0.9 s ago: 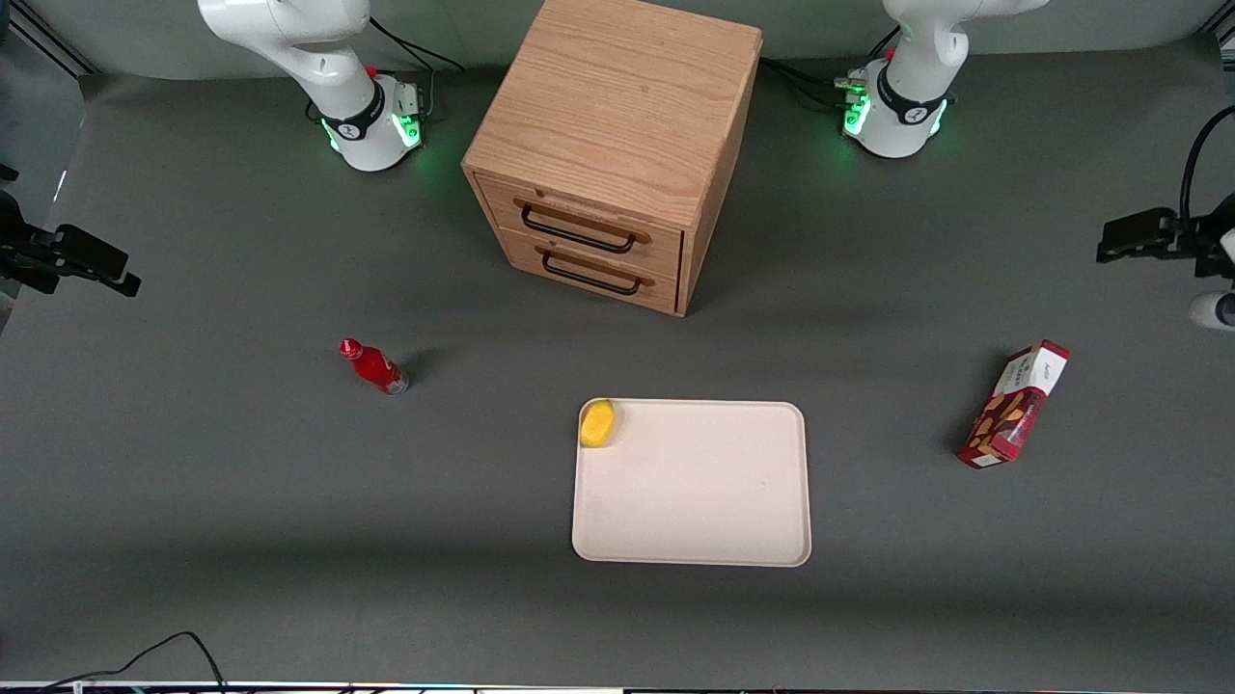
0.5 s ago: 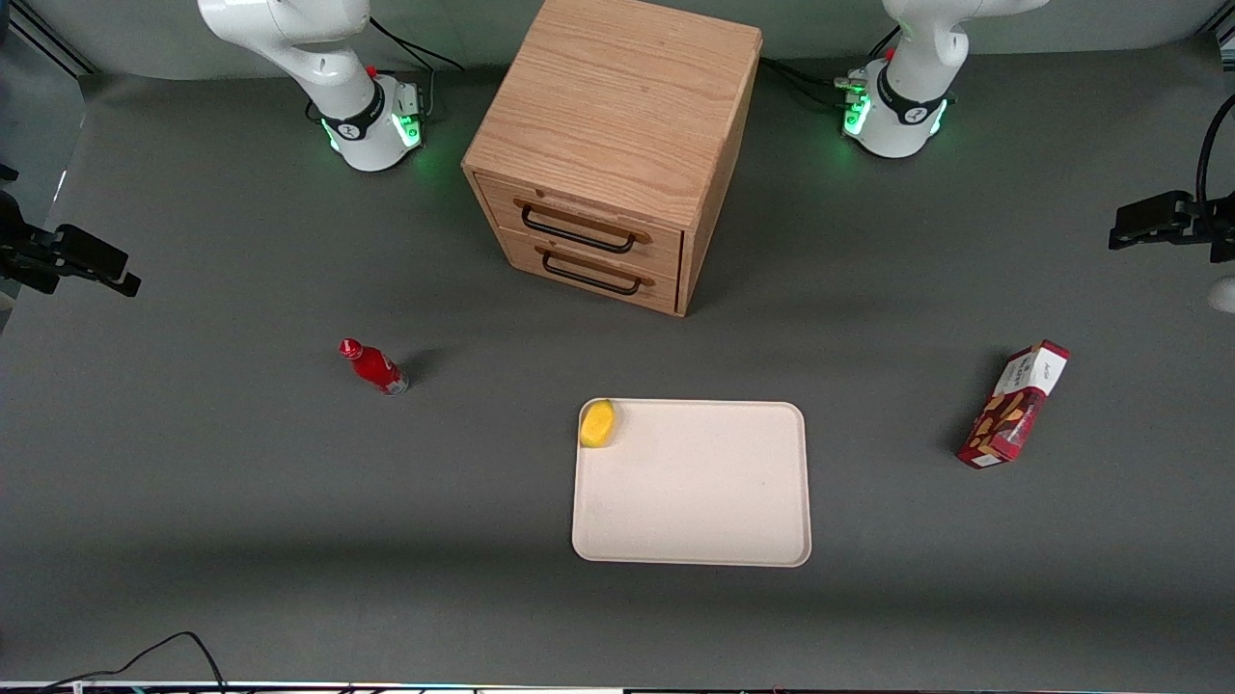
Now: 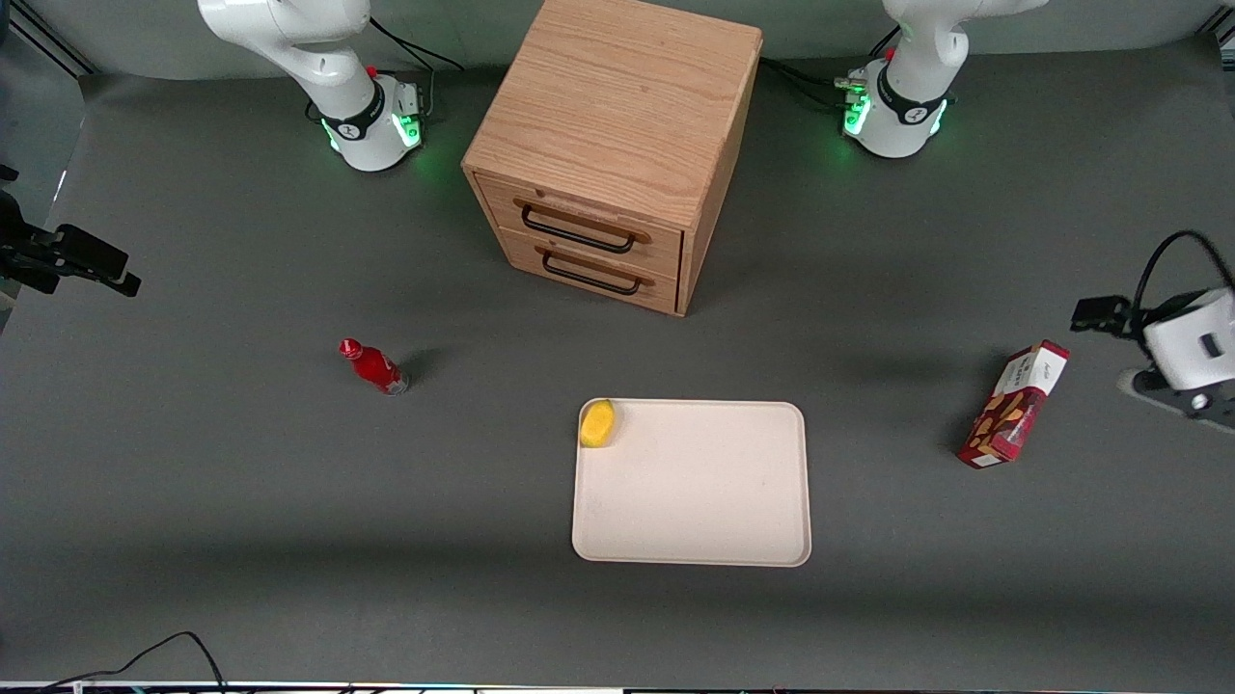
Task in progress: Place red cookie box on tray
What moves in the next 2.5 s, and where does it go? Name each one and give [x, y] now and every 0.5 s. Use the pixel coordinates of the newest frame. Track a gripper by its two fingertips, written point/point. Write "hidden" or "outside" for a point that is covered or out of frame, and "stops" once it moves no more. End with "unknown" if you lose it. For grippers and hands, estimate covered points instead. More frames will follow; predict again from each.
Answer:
red cookie box: [1015, 405] [1015, 405] [1008, 401] [996, 362] [862, 401] [798, 441]
right gripper: [1075, 310]/[1073, 328] [1016, 352]/[1011, 370] [1005, 367]/[1001, 387] [1010, 334]/[1009, 356] [856, 378]/[855, 397] [779, 426]/[775, 443]

